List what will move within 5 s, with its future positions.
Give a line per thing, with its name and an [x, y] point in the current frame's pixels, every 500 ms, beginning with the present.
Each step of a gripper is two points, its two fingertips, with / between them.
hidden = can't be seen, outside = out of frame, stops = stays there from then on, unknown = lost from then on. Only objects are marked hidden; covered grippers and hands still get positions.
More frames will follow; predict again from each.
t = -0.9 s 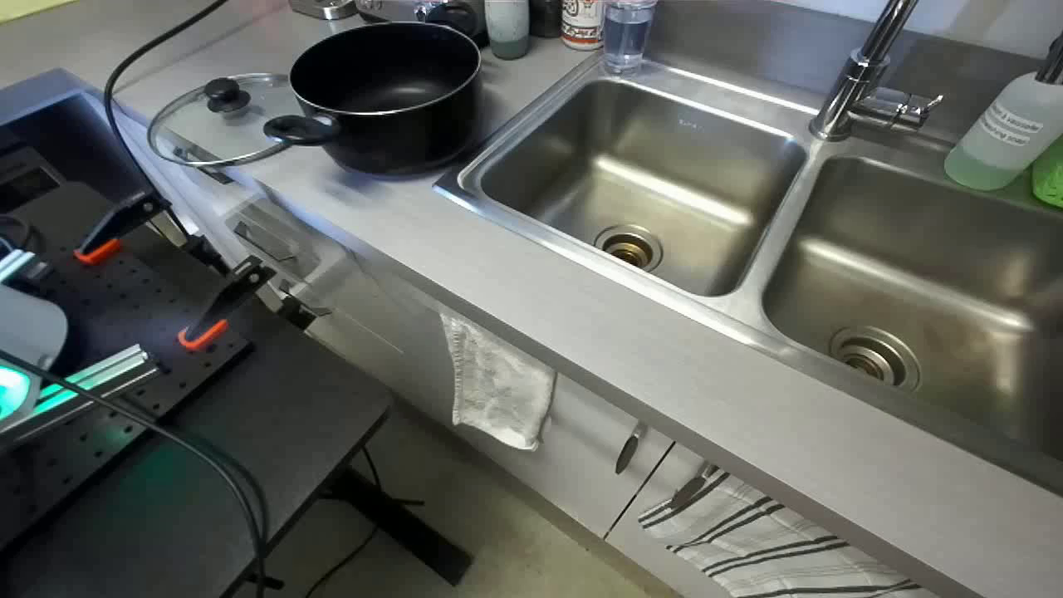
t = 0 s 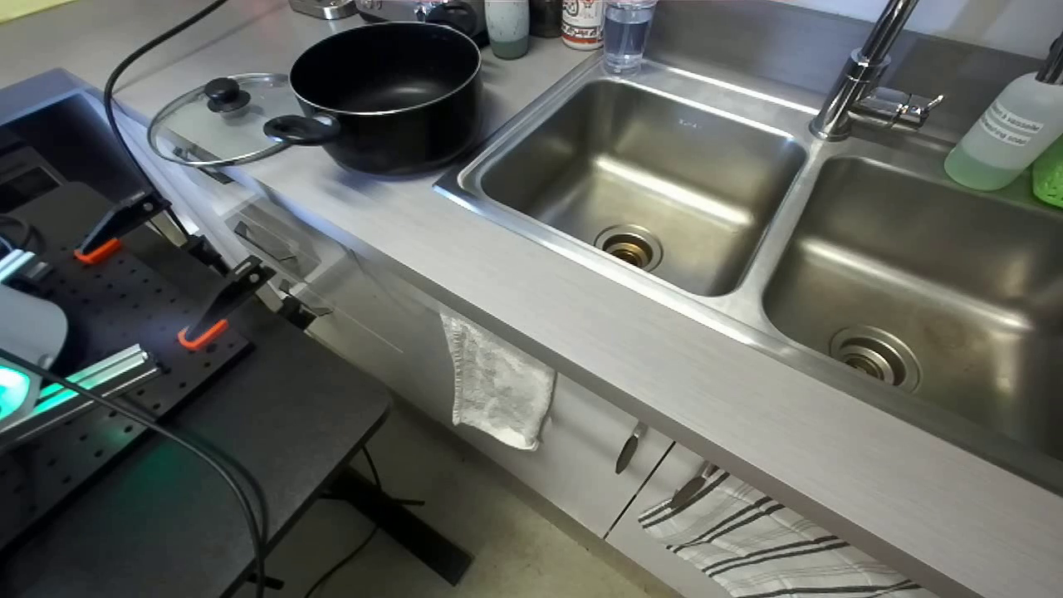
robot gripper: outside outside outside outside outside [172, 23]/[243, 3] [194, 36]/[261, 8] [201, 41]/[262, 13] [182, 58]/[242, 32] [186, 81]/[242, 56] [189, 95]/[244, 71]

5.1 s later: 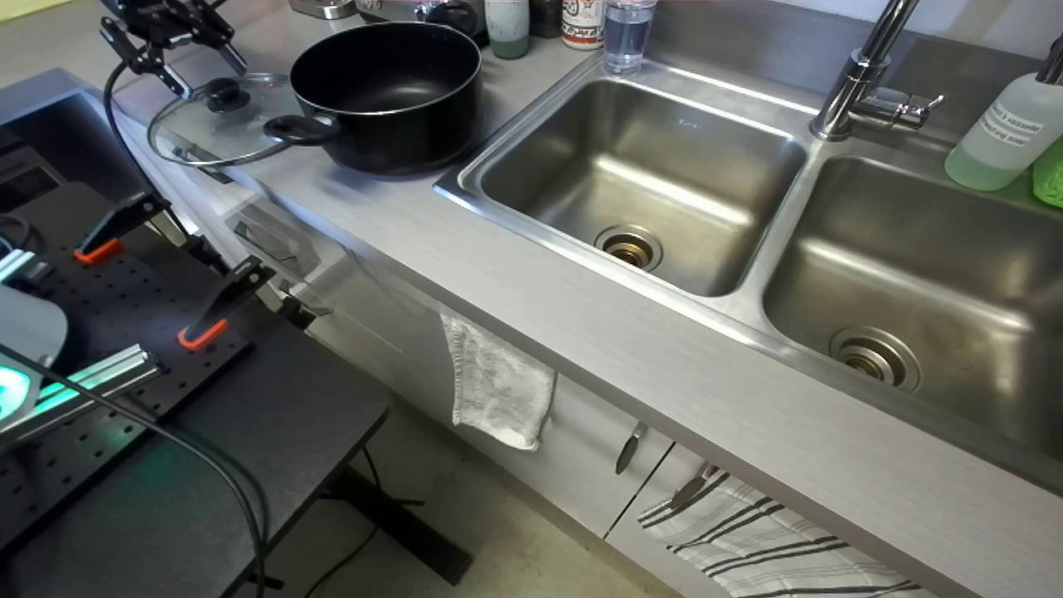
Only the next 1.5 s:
robot gripper: [189, 96]/[244, 73] [205, 101]/[239, 81] [212, 100]/[235, 86] [218, 98]/[231, 90]

